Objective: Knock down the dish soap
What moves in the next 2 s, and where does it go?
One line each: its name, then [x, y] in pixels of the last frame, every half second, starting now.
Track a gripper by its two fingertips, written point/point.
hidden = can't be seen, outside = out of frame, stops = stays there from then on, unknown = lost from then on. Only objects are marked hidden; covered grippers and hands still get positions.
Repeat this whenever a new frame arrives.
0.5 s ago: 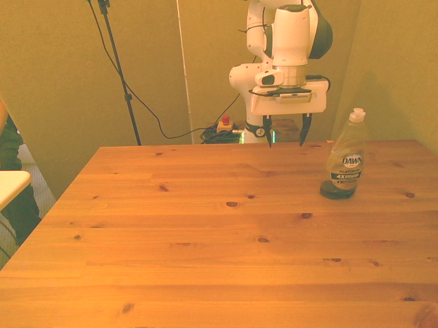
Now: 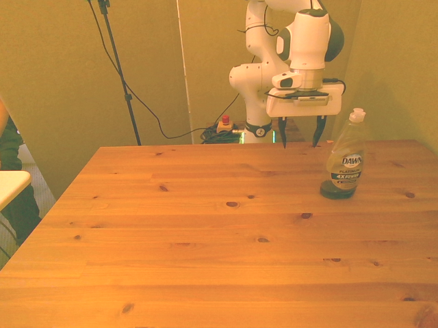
robot gripper: [285, 148]/[314, 147] [301, 149]/[327, 147] [316, 150]/[333, 149] [332, 154]/[343, 154] [341, 156]/[348, 156]

